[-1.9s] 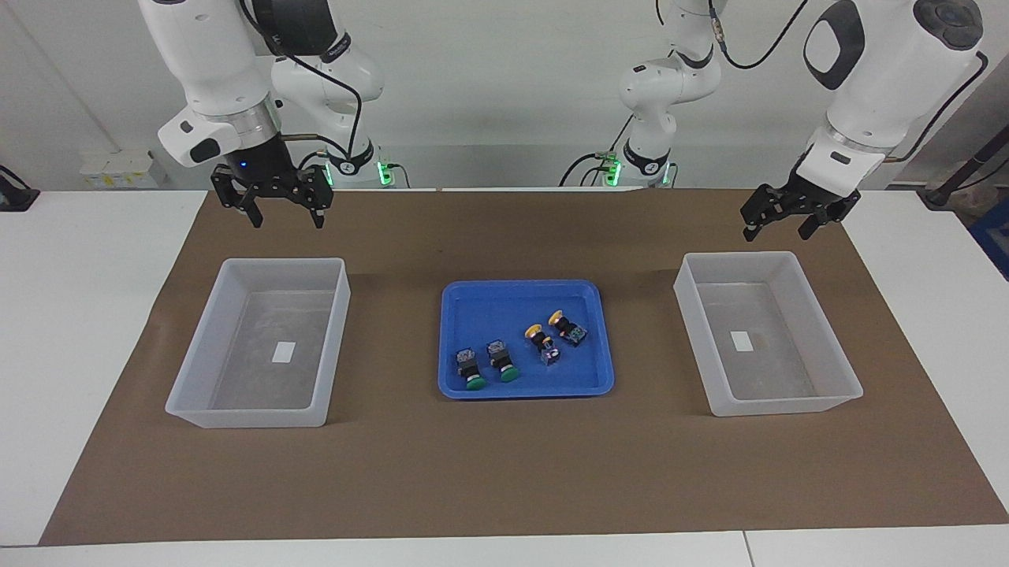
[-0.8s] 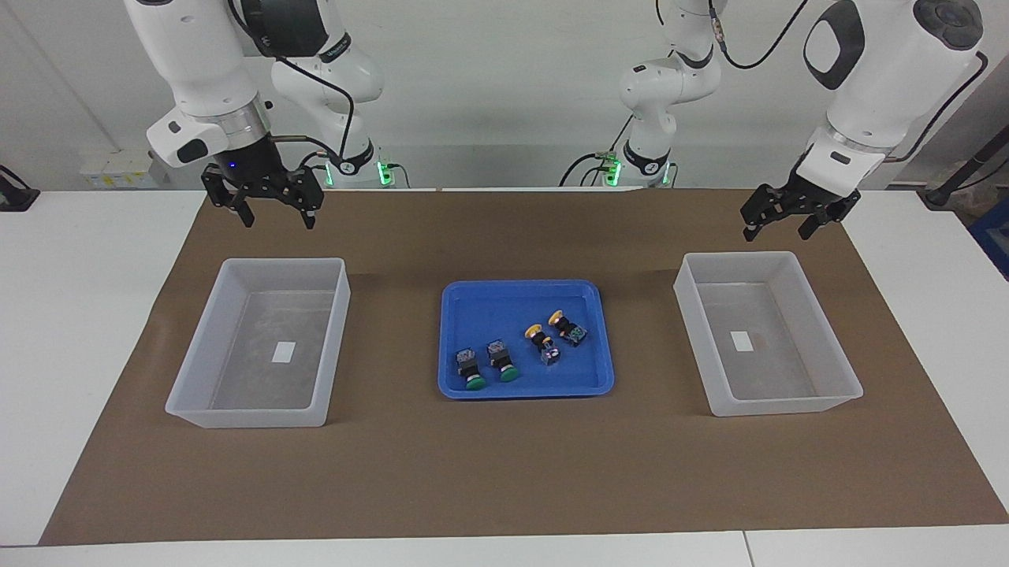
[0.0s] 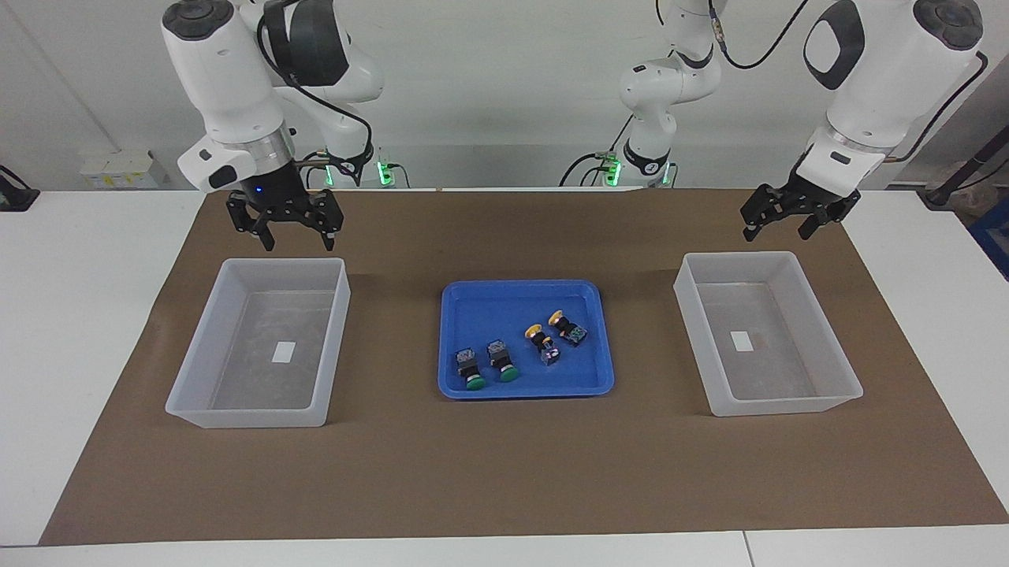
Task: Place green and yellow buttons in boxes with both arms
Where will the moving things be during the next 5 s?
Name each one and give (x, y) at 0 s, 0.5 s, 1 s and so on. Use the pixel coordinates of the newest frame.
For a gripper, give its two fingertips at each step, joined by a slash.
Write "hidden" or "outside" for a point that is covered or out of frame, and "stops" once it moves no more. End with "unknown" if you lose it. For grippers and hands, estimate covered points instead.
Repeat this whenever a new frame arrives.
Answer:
green push button: (470, 370) (470, 370) (470, 370) (470, 370) (470, 370) (471, 370) (471, 370) (460, 366) (392, 362) (285, 358) (256, 375)
robot's right gripper: (296, 267)/(351, 265) (364, 316)/(415, 309) (427, 350)/(473, 338) (450, 369)/(486, 358) (453, 378)/(479, 370) (455, 381)/(482, 373) (459, 381)/(481, 374) (432, 369)/(452, 365) (313, 364)/(335, 365) (253, 361)/(274, 364) (241, 381)/(261, 383)

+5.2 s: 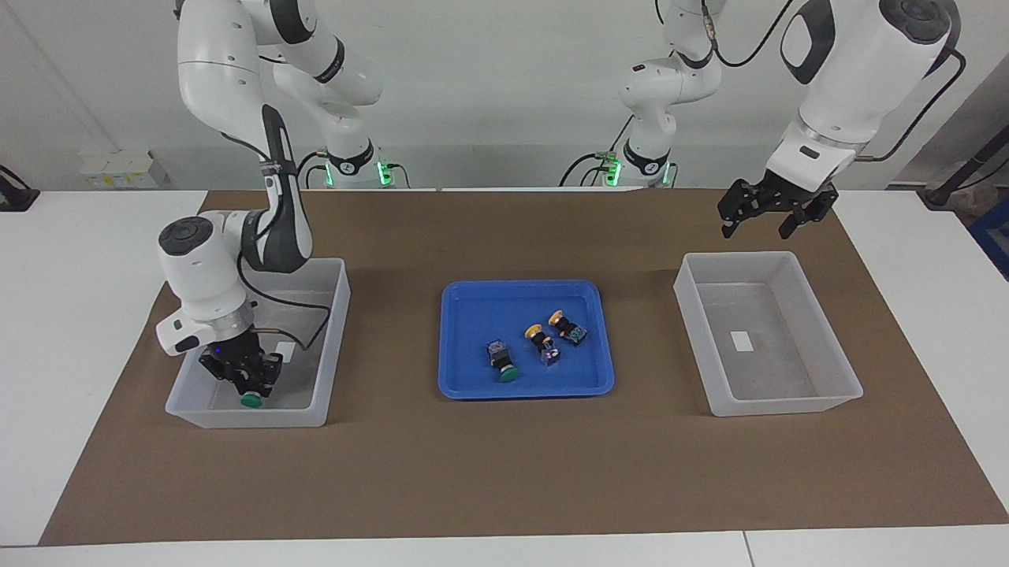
green push button: (503, 361) (503, 361) (503, 361) (503, 361) (503, 361) (503, 361) (503, 361) (485, 361) (417, 356) (323, 349) (274, 354)
yellow push button: (568, 328) (568, 328) (568, 328) (568, 328) (568, 328) (568, 328) (568, 328) (569, 328) (587, 328) (652, 327) (722, 325)
robot's left gripper: (729, 234)/(782, 235) (678, 259)/(729, 257) (614, 272)/(659, 264) (590, 302)/(628, 289) (570, 321)/(602, 304) (562, 341)/(590, 322) (558, 343)/(578, 328) (559, 341)/(572, 332) (574, 343)/(589, 333) (640, 334)/(656, 322) (730, 333)/(750, 326)
robot's right gripper: (245, 389)/(265, 391) (223, 376)/(272, 380) (291, 345)/(346, 341) (391, 351)/(441, 336) (449, 361)/(492, 342) (480, 362)/(520, 343) (481, 363)/(513, 347) (483, 363)/(500, 356) (422, 348)/(442, 343) (305, 334)/(327, 335) (265, 347)/(286, 349)

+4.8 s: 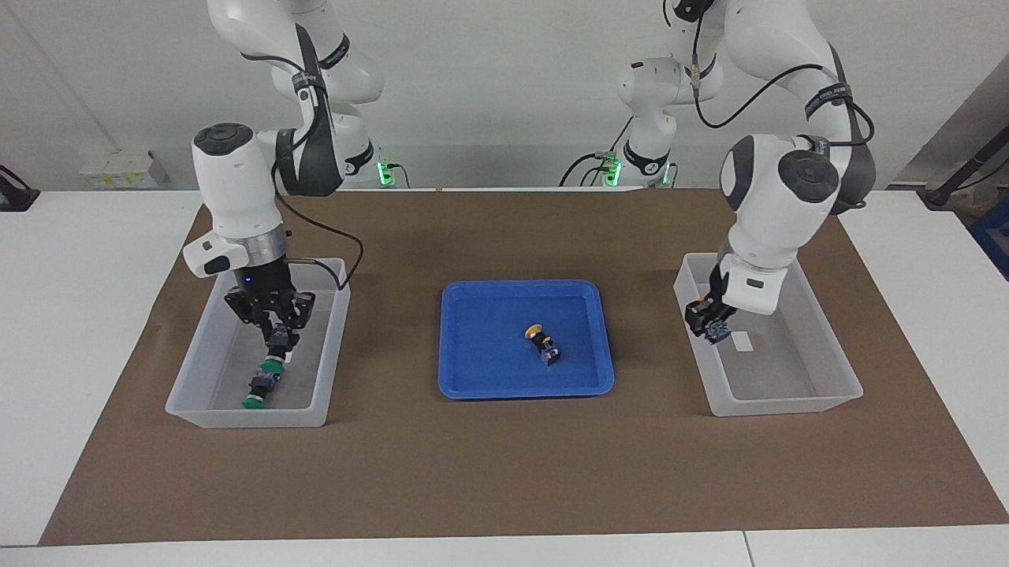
green push button: (276, 351) (270, 357) (275, 385) (281, 389) stops
yellow push button: (711, 324) (736, 326) (741, 335) (734, 341) stops
robot's left gripper: (698, 333)/(717, 324) (742, 339)/(762, 335) (717, 350)/(736, 347) (719, 350)/(746, 346) (737, 337)/(773, 330) (689, 327)/(722, 315) (611, 329)/(636, 313) (556, 332)/(578, 317) (533, 349)/(556, 335) (529, 354)/(552, 340) (529, 353)/(546, 343)
robot's right gripper: (273, 339)/(294, 341) (268, 367)/(288, 369) (272, 381)/(292, 383) (245, 374)/(289, 376) (244, 315)/(295, 321) (249, 265)/(303, 271) (238, 236)/(295, 242) (252, 239)/(307, 245) (253, 233)/(309, 238) (251, 227)/(308, 229) (253, 227)/(310, 229)

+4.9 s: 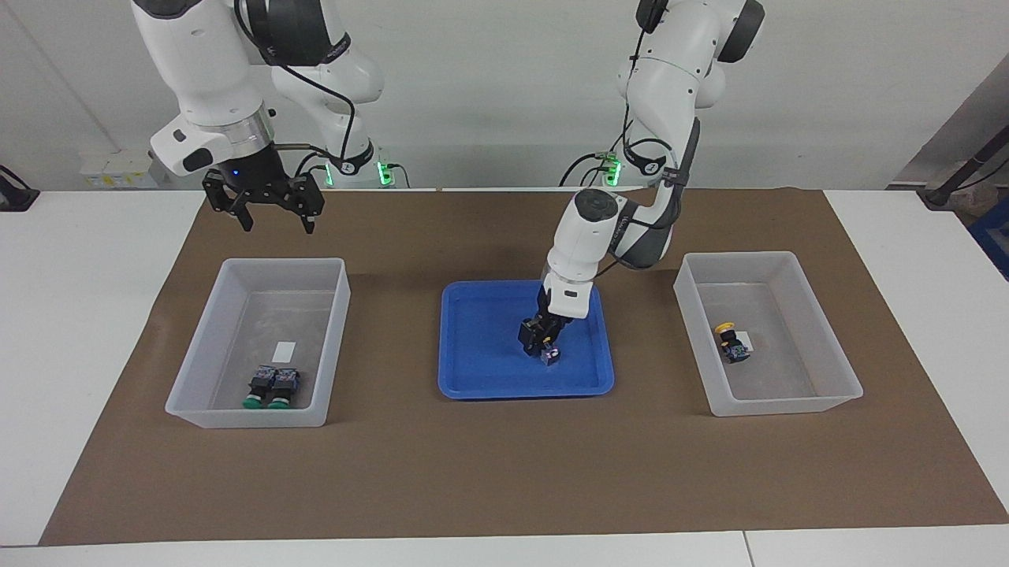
yellow push button: (542, 343) (545, 345) (545, 345) (582, 349) (634, 352) (760, 344) (792, 335) (790, 329) (771, 331) (763, 334) (760, 332)
robot's left gripper: (527, 354)/(548, 341) (532, 352)/(543, 345) (539, 352)/(550, 346) (593, 358)/(605, 350) (675, 349)/(688, 343) (749, 341)/(764, 338) (784, 326)/(800, 324) (761, 329)/(775, 328) (752, 329)/(779, 327) (765, 317)/(796, 315) (741, 287)/(774, 283)

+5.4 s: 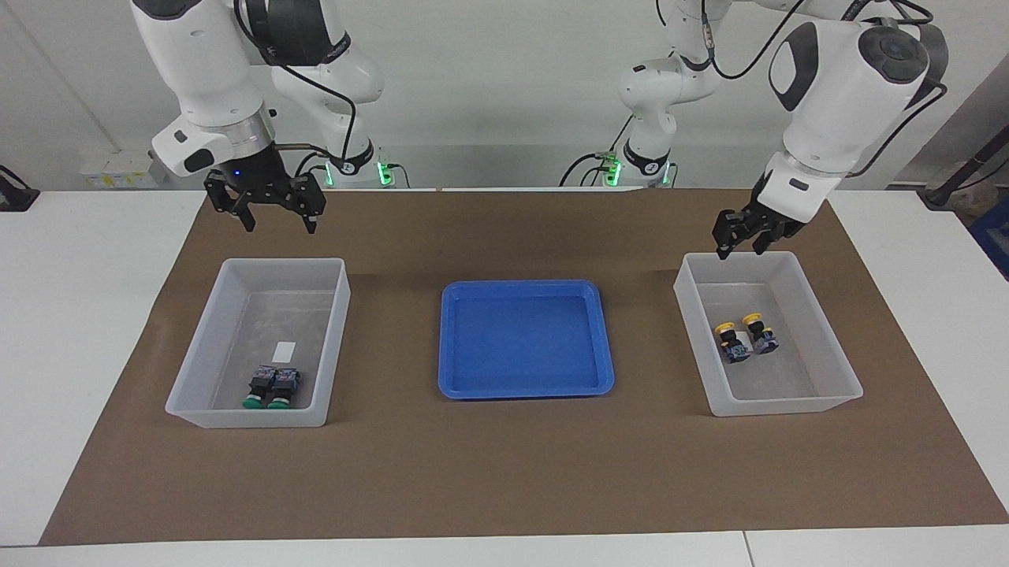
robot's left gripper: (721, 255)/(755, 250) (651, 243)/(685, 236) (701, 223)/(735, 214) (762, 229)/(798, 222) (759, 231)/(803, 228) (746, 232)/(801, 227) (762, 232)/(816, 225) (768, 231)/(822, 224) (775, 234)/(829, 226) (768, 235)/(821, 229) (769, 228)/(823, 221)

